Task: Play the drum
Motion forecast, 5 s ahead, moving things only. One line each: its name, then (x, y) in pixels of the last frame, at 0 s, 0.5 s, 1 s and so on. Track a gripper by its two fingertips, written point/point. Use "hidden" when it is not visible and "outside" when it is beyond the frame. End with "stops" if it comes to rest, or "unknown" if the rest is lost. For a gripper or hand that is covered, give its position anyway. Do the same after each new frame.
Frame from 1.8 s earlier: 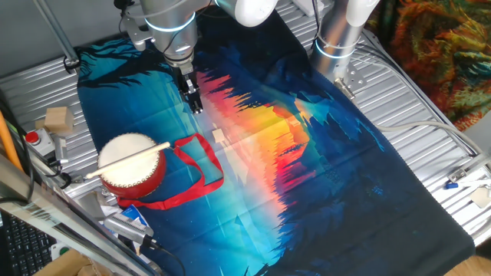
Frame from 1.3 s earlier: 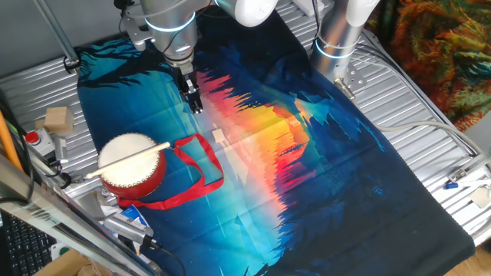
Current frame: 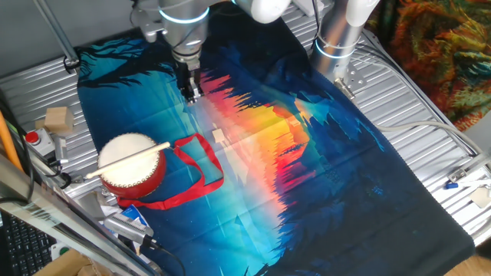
gripper: (190, 105)/(187, 101) (188, 103)/(188, 103) (186, 103)/(186, 103) (161, 114)/(161, 114) (140, 133)/(140, 133) (145, 139)/(142, 133) (151, 148)/(149, 142) (157, 155)/(155, 150) (160, 152)/(156, 140) (169, 144)/(164, 133) (169, 140)/(165, 136)

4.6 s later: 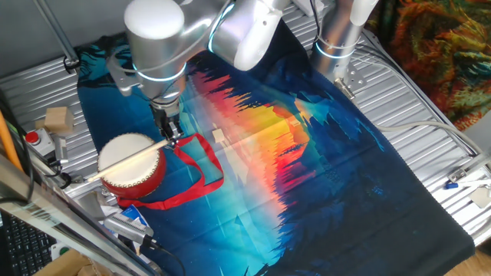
gripper: (170, 142)/(165, 133) (170, 140)/(166, 135) (165, 140)/(161, 135) (157, 142)/(154, 137) (157, 144)/(154, 138) (157, 143)/(154, 137) (157, 142)/(154, 137) (158, 141)/(155, 136) (159, 144)/(155, 139) stops

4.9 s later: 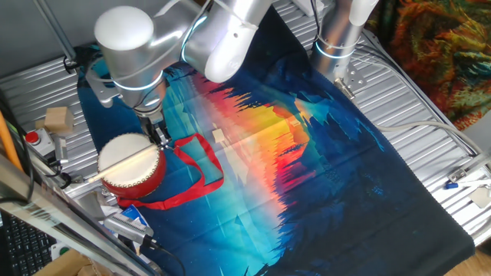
wooden drumstick: (129, 160) (127, 158) (133, 145) (145, 125) (150, 117) (152, 119) (155, 121) (158, 121) (159, 122) (159, 123) (157, 130)
gripper: (160, 146)/(156, 141) (159, 145)/(157, 142) (160, 132)/(158, 128) (177, 108)/(175, 104) (182, 102)/(180, 99) (184, 104)/(182, 101) (185, 106)/(184, 103) (186, 106)/(184, 103) (186, 105)/(184, 102) (186, 106)/(184, 103) (185, 114)/(183, 111)

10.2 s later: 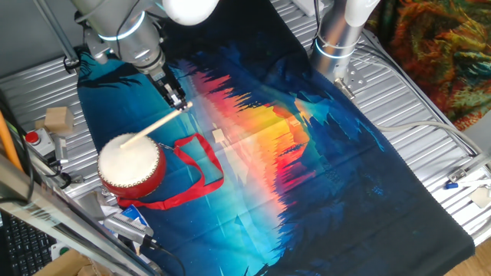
wooden drumstick: (157, 125) (156, 131) (154, 126) (154, 126) (154, 126) (154, 126) (153, 123) (155, 121) (155, 119) (155, 118) (153, 114)

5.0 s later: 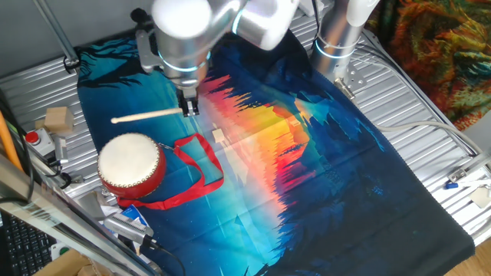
wooden drumstick: (153, 114) (156, 119) (162, 123) (169, 128) (169, 128) (165, 127) (162, 125) (168, 134) (174, 150) (180, 171) (188, 172)
gripper: (187, 111)/(186, 107) (187, 110)/(185, 107) (188, 110)/(185, 107) (188, 110)/(185, 108) (189, 110)/(185, 108) (188, 110)/(186, 108) (188, 110)/(186, 108) (192, 116)/(190, 113) (201, 136)/(199, 133) (210, 154)/(208, 151) (216, 159)/(214, 156)

